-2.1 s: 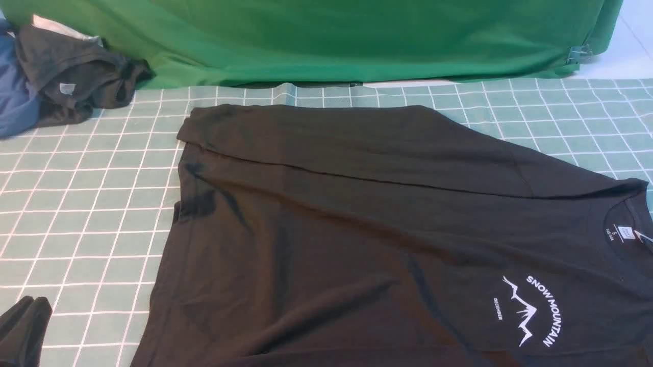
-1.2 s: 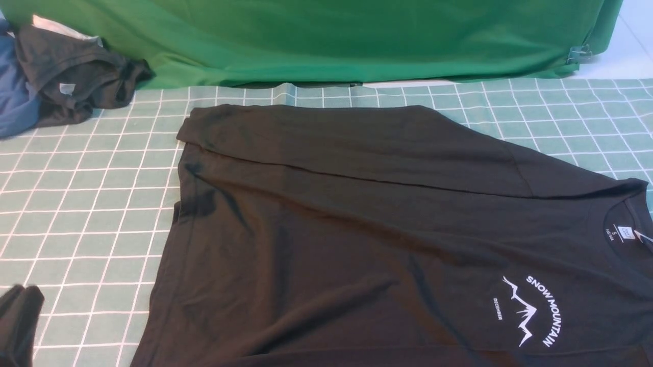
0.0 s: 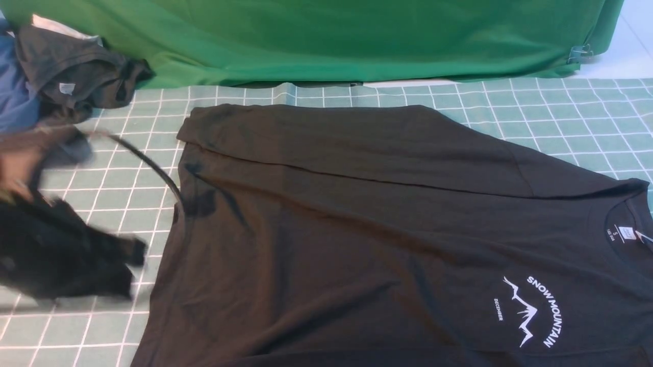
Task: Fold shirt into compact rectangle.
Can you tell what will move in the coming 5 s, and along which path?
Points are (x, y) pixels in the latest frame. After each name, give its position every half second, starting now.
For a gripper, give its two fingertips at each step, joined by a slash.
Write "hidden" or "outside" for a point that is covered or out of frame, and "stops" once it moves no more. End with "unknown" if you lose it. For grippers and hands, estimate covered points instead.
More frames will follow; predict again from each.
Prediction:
black long-sleeve shirt: (383, 255) (383, 255) (383, 255) (383, 255) (377, 252) (372, 249) stops
robot's left gripper: (119, 277)/(120, 277) outside outside outside (145, 296)/(148, 297) (136, 212)/(139, 213) (135, 211)/(153, 217) (125, 163)/(166, 167) (147, 163)/(185, 166) (176, 197)/(188, 198) (143, 193)/(145, 193)
robot's right gripper: outside outside (626, 188)/(628, 187) (624, 187)/(626, 186) (623, 181)/(625, 180) (619, 176)/(621, 175) (616, 176)/(619, 175) (615, 176)/(619, 175) (616, 185)/(620, 184) (616, 192)/(620, 190) (616, 192)/(620, 190)

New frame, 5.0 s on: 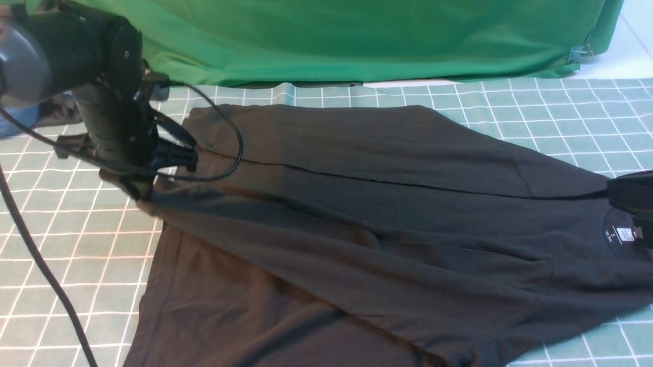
black long-sleeve shirt: (369, 248) (369, 248) (369, 248) (368, 248) (367, 248) (365, 248) (362, 249) (360, 255) stops
robot's left gripper: (143, 193)/(145, 193) (118, 201)/(149, 207) (159, 118)/(197, 108) (170, 122)/(203, 119) (186, 128)/(188, 128) (173, 113)/(176, 113) (154, 87)/(156, 87) (122, 186)/(124, 185) (117, 276)/(127, 274) (118, 355)/(154, 351) outside
robot's right gripper: (616, 192)/(620, 190) (616, 192)/(621, 190) (615, 185)/(620, 183) (615, 185)/(620, 183) (615, 190)/(621, 188) (615, 194)/(622, 192) (615, 200)/(623, 197) (615, 201)/(623, 198) (614, 199)/(624, 195) (590, 211)/(599, 207) (576, 213)/(585, 209)

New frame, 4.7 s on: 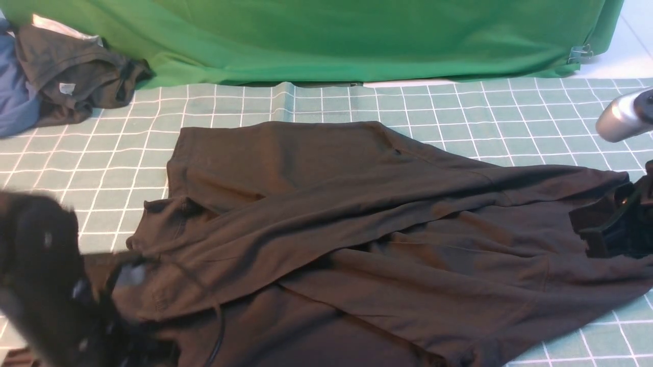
black long-sleeve shirt: (359, 258) (359, 258) (359, 258) (359, 258) (359, 258) (358, 258) (356, 258) (355, 258) (355, 257) (357, 242) (349, 219)
robot's left gripper: outside outside outside outside outside outside outside outside outside (99, 285)/(99, 285) (117, 160)/(117, 160)
robot's right gripper: (579, 221)/(587, 217) (575, 211)/(584, 208) (590, 245)/(600, 239) (559, 291)/(577, 278) (551, 272)/(570, 260) (574, 263)/(591, 250) (522, 307)/(533, 286) (470, 363)/(492, 320) outside/(476, 361) (493, 329)/(495, 327) (491, 193)/(493, 191)

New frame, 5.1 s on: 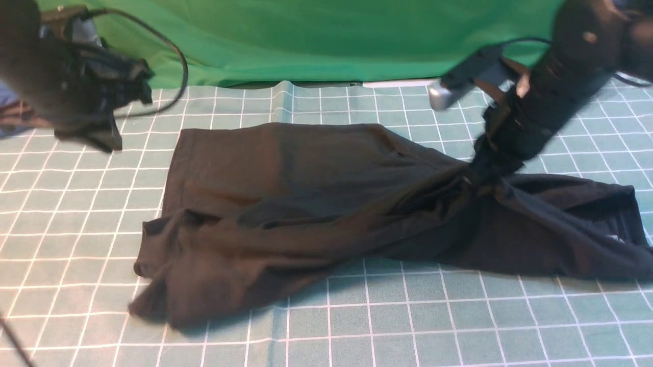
black long-sleeve shirt: (347, 215) (347, 215) (347, 215) (347, 215) (347, 215) (355, 203) (362, 190) (370, 181) (372, 183) (372, 183) (356, 191)
robot's left gripper: (116, 146)/(116, 146) (137, 176)/(137, 176) (156, 268)/(182, 264) (163, 270)/(211, 249) (185, 249)/(186, 249) (147, 173)/(148, 173) (144, 95)/(145, 94) (156, 81)/(163, 77) (130, 51)/(140, 49) (146, 205)/(163, 204) (145, 224)/(199, 220)
robot's right gripper: (482, 178)/(484, 176) (475, 185)/(477, 184) (460, 191)/(462, 190) (458, 191)/(460, 190) (458, 191)/(460, 190) (456, 165)/(457, 164) (443, 119)/(445, 118) (418, 112)/(439, 102) (526, 10)/(531, 7) (573, 115)/(575, 115) (561, 124)/(562, 124)

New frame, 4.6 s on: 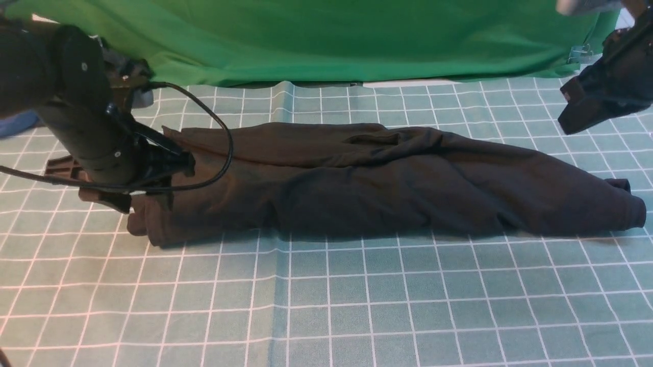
black long-sleeve shirt: (372, 183) (352, 193) (332, 202) (311, 211) (306, 211) (309, 210) (323, 210) (330, 252) (332, 301) stops
robot's left gripper: (136, 205)/(166, 204) (149, 227)/(201, 224) (159, 228)/(171, 228) (77, 238)/(91, 238) (73, 234)/(87, 233) (74, 235)/(88, 233) (79, 237)/(93, 235) (53, 260)/(69, 257) outside/(76, 364) (34, 289)/(80, 280) (158, 357)/(159, 357)
robot's right gripper: (567, 124)/(569, 124) (561, 124)/(562, 124) (579, 141)/(581, 141) (620, 177)/(640, 174) (553, 219)/(584, 218) (557, 219)/(560, 218) (602, 213)/(605, 213) outside outside (612, 314)/(647, 302) (602, 319)/(611, 313)

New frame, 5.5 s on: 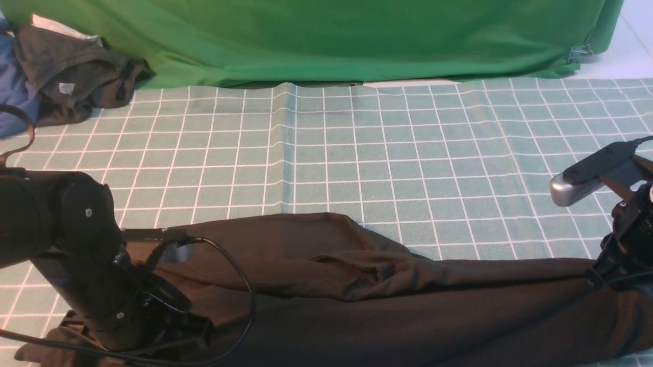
robot's left gripper: outside (167, 353)/(167, 353) (211, 318)/(211, 318) (258, 280)/(258, 280) (280, 317)/(281, 317) (298, 277)/(299, 277) (308, 232)/(308, 232) (297, 283)/(298, 283) (309, 297)/(310, 297) (324, 278)/(325, 278) (308, 182)/(309, 182)
robot's right gripper: (615, 281)/(618, 279) (608, 262)/(651, 241) (526, 198)/(528, 197) (513, 199)/(515, 199) (509, 191)/(511, 190) (508, 190)/(511, 189) (512, 200)/(515, 198) (512, 200)/(515, 198) (511, 197)/(514, 196) (509, 192)/(512, 190) (508, 199)/(511, 197)

